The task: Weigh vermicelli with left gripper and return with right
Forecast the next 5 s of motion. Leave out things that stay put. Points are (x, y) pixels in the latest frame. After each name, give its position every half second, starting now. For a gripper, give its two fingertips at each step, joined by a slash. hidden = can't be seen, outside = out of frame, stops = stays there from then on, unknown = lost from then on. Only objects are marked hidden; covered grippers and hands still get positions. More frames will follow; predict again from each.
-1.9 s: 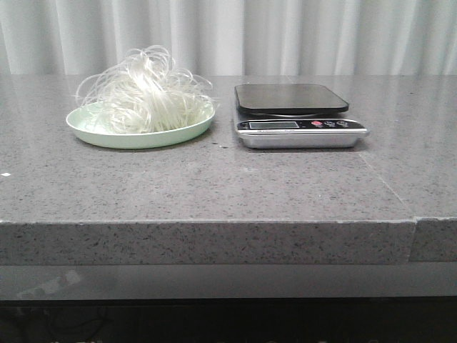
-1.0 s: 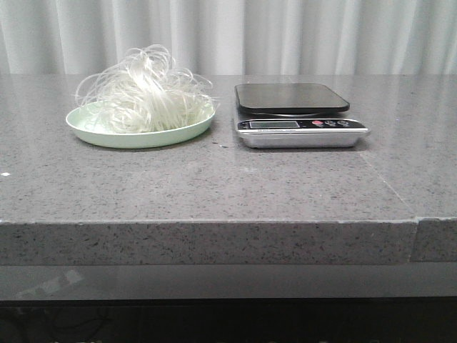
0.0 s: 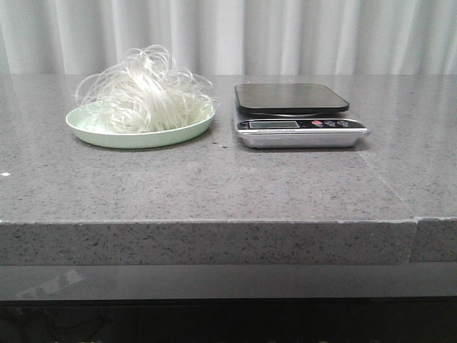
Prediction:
white vermicelli bundle: (148, 97) (148, 97) (148, 97) (148, 97) (148, 97) (148, 98) (150, 100) (156, 75) (193, 28) (266, 32) (297, 62)
left gripper: outside outside outside outside (56, 18)/(112, 25) (116, 76)/(156, 85) (129, 86)/(153, 91) (134, 50)/(155, 55) outside (271, 6)/(291, 11) (263, 22)/(299, 28)

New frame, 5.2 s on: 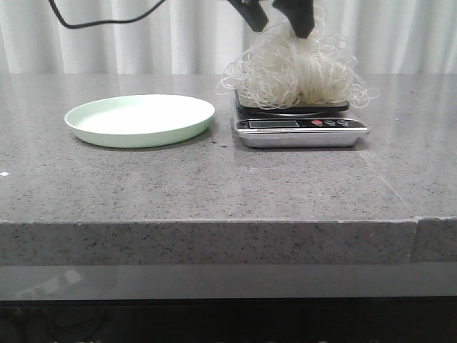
white vermicelli bundle: (297, 71) (298, 71) (298, 71) (298, 71) (298, 71) (298, 73) (285, 74) (225, 59) (165, 44) (143, 53) (143, 76)
right gripper: outside outside outside outside outside (282, 62)/(324, 56) (275, 67)/(300, 62) (214, 39)/(238, 36) (153, 12)/(175, 10) outside outside

